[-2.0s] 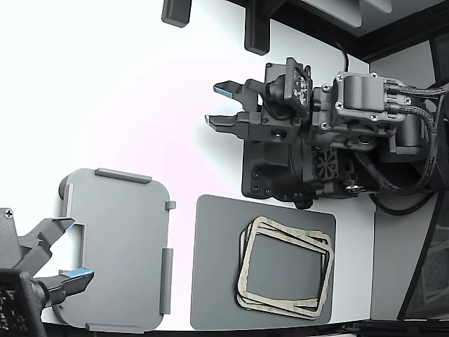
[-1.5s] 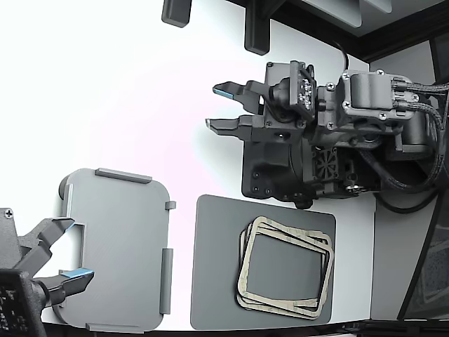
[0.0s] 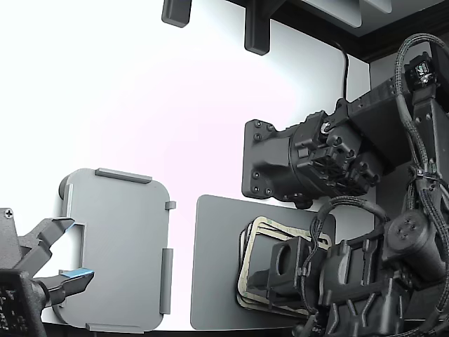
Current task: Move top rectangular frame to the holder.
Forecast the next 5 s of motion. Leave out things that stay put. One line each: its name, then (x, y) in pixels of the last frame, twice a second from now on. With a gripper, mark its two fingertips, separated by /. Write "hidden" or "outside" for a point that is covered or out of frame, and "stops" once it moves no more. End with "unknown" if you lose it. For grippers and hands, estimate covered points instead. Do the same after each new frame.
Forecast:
beige rectangular frame: (286, 268) (286, 268) (286, 268) (286, 268) (286, 268) (287, 268) (290, 273) (271, 312) (203, 306) (176, 289) (149, 272)
right gripper: (253, 292)/(247, 282) (248, 280)/(238, 269) (251, 275)/(239, 266) (252, 272)/(239, 263) (251, 270)/(241, 262) (246, 265)/(243, 261) (250, 266)/(247, 263) (243, 258)/(240, 255) (194, 237)/(192, 233) (172, 219)/(170, 215) (149, 201)/(147, 197)

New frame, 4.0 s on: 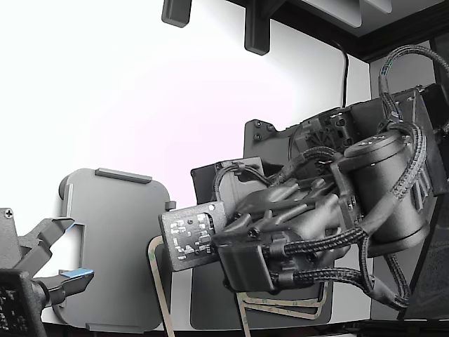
beige rectangular frame: (203, 306) (176, 289) (149, 272) (122, 255) (122, 252) (121, 251) (121, 251) (121, 251) (118, 252) stops
right gripper: (194, 237)/(192, 233) (172, 219)/(170, 215) (149, 201)/(147, 197) (126, 183)/(125, 179) (125, 181)/(124, 178) (125, 180)/(123, 177) (125, 181)/(123, 177) (125, 182)/(123, 178) (123, 175)/(123, 186) (124, 156)/(126, 175) (158, 82)/(147, 113)

